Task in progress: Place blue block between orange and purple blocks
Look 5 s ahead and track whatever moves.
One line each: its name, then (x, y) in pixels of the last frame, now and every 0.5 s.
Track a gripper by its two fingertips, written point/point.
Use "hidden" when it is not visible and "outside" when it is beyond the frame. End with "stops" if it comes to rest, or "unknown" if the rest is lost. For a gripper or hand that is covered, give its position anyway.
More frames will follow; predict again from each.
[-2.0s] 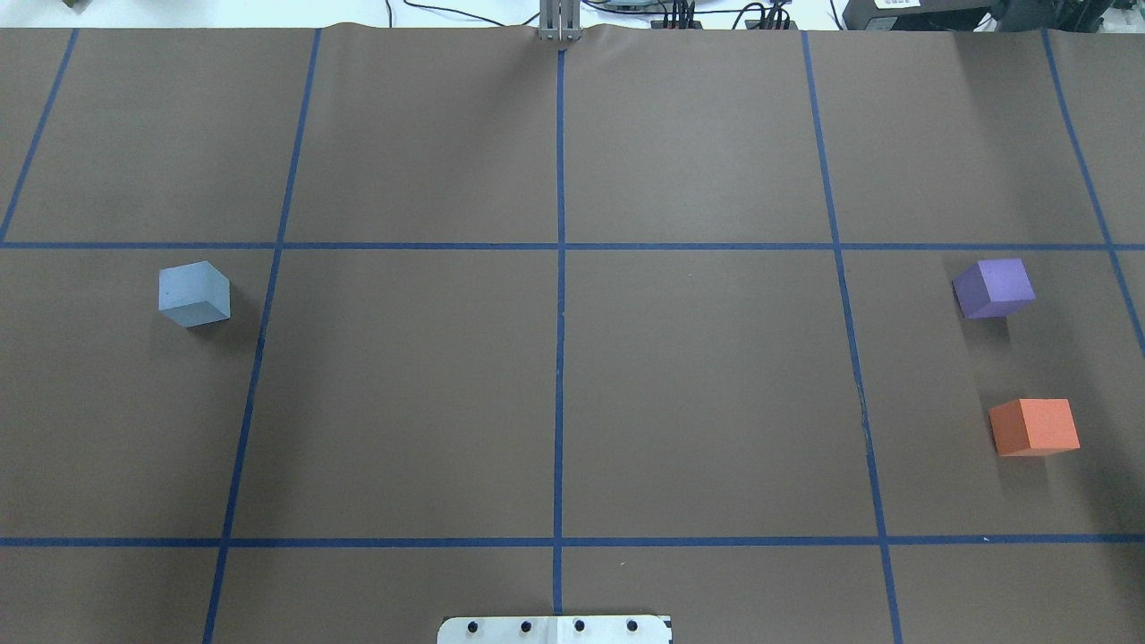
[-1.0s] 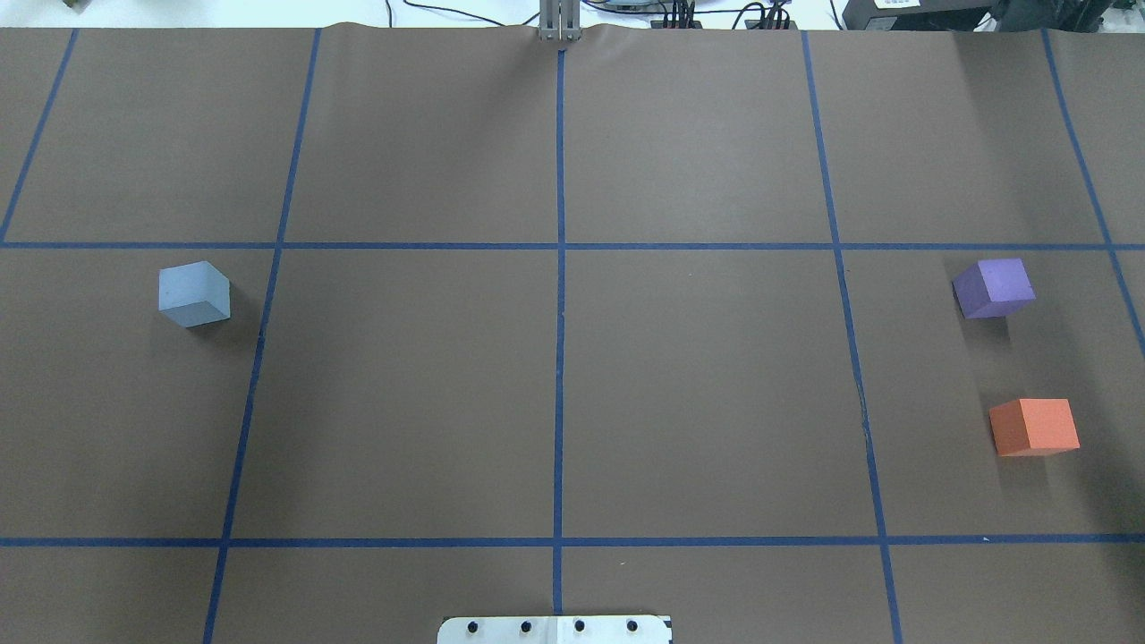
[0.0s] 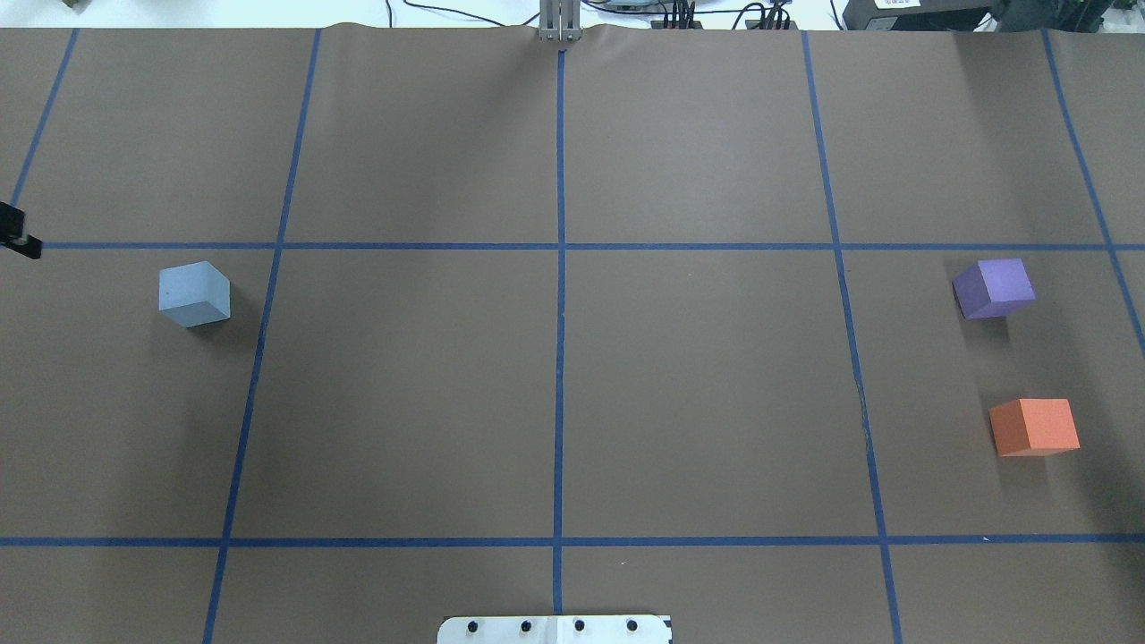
light blue block: (193, 293) (193, 293) (193, 293) (195, 293) (197, 293) (299, 260) (467, 306) (507, 328) (547, 350) (565, 360) (565, 360)
robot's left gripper: outside/(62, 278) (109, 310)/(181, 298) (156, 306)/(223, 298) (157, 309)/(221, 306) (197, 294)/(240, 292) (336, 267)/(379, 266) (471, 323)/(514, 323) (524, 364)/(567, 364) (541, 363)/(586, 363) (509, 322)/(579, 323) (310, 273)/(385, 291)
robot's right gripper: outside outside outside outside outside outside outside outside outside outside (1100, 271)/outside

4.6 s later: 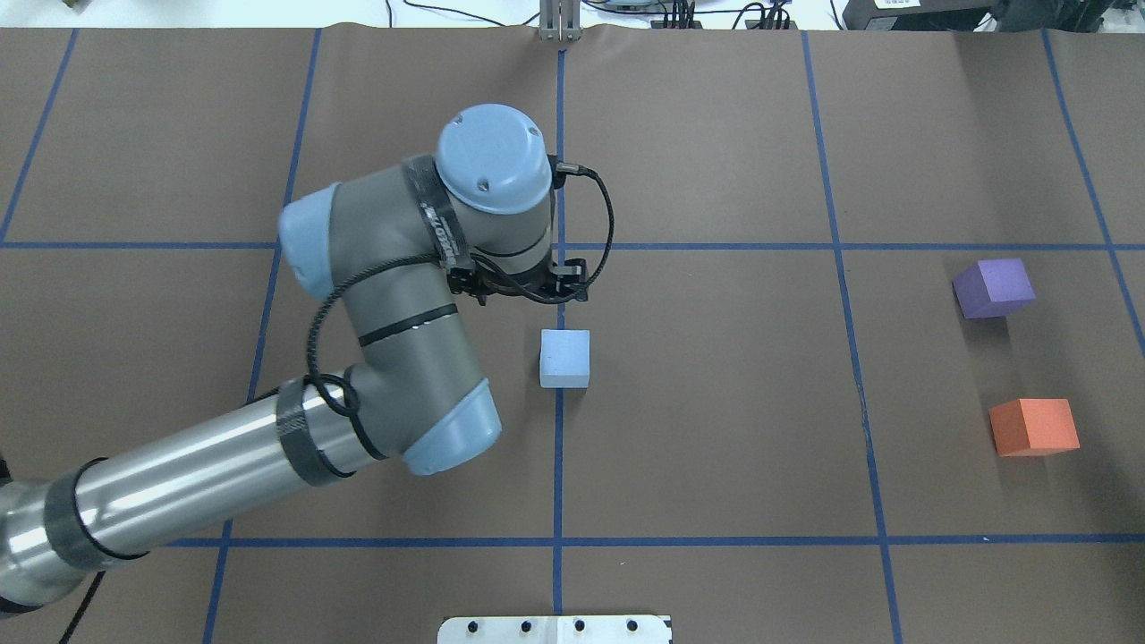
light blue block: (565, 360) (565, 360) (565, 360) (565, 360) (565, 360) (565, 360) (565, 360) (590, 348) (623, 331) (705, 308) (868, 284)
robot's left gripper: (480, 307)/(552, 311) (225, 253)/(300, 277) outside outside outside outside outside outside outside outside outside
robot's right gripper: outside (1055, 264)/(1123, 266) (867, 263)/(936, 275) (668, 321)/(744, 330) (559, 344)/(632, 347) (534, 349)/(604, 350) (534, 357)/(601, 356) (534, 361)/(594, 362) (564, 344)/(609, 346) (699, 296)/(746, 295) (916, 276)/(963, 273)

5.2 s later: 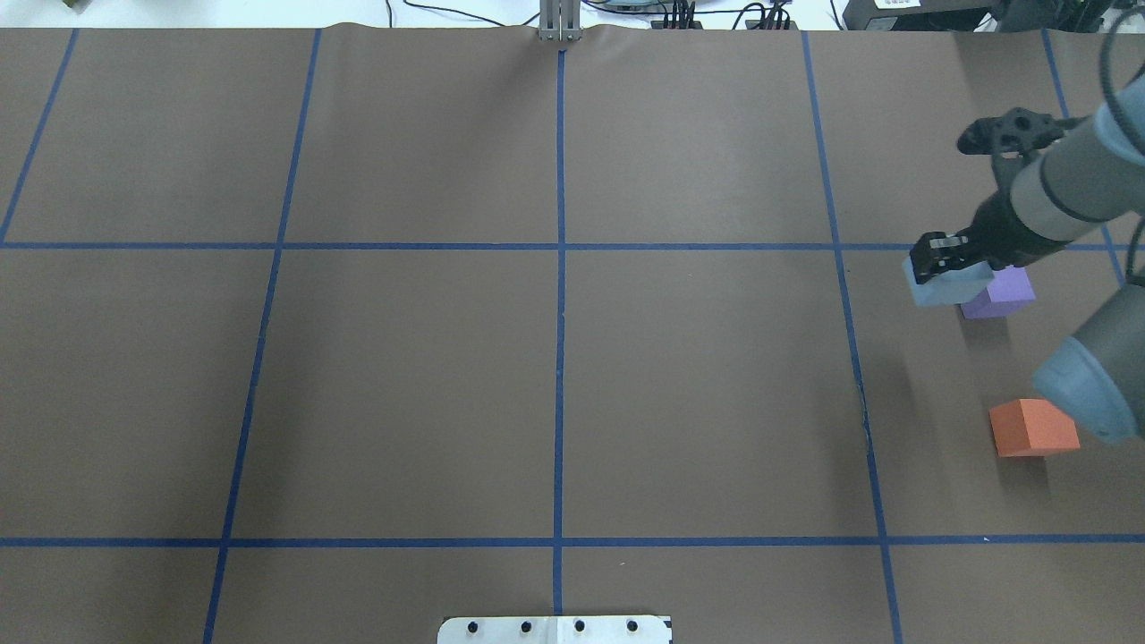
light blue block: (946, 277) (1028, 320) (1018, 340) (1005, 354) stops
robot's right gripper: (960, 291)/(1006, 288) (1003, 322)/(1046, 324) (981, 345)/(1022, 346) (980, 357)/(1038, 350) (1077, 313)/(1137, 302) outside outside stops

